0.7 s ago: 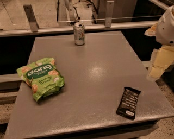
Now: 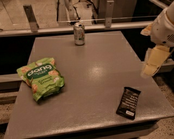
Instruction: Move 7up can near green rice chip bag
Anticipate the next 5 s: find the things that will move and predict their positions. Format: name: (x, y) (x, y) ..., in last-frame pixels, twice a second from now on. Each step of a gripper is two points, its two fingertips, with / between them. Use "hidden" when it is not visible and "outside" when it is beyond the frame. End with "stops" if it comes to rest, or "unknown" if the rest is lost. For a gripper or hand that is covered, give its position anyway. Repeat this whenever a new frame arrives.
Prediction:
7up can: (79, 34) (79, 34) (79, 34) (79, 34) (79, 34) (79, 34) (79, 34) (78, 34) (79, 31) (78, 30) (74, 32)
robot gripper: (144, 75)/(142, 33) (127, 65)/(130, 29) (109, 55)/(117, 25) (97, 45)/(107, 23) (87, 40)/(97, 22) (80, 39)/(89, 24) (76, 39)/(82, 28) (73, 37)/(77, 30) (74, 35)/(77, 28) (73, 34)/(76, 27) (70, 36)/(73, 29)

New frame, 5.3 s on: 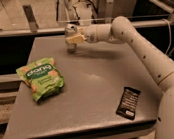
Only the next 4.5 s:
7up can: (71, 37) (65, 44) (60, 51) (56, 53) (52, 56) (52, 57) stops
green rice chip bag: (42, 78) (42, 78) (42, 78) (40, 79) (38, 80) stops
robot gripper: (66, 40)/(70, 33) (61, 48)/(64, 40) (55, 55)/(59, 46) (52, 59)/(55, 49) (48, 62)/(52, 52) (48, 64)/(52, 52) (50, 70)/(54, 48) (60, 63)/(66, 38) (70, 56)/(78, 29) (81, 45)/(91, 16)

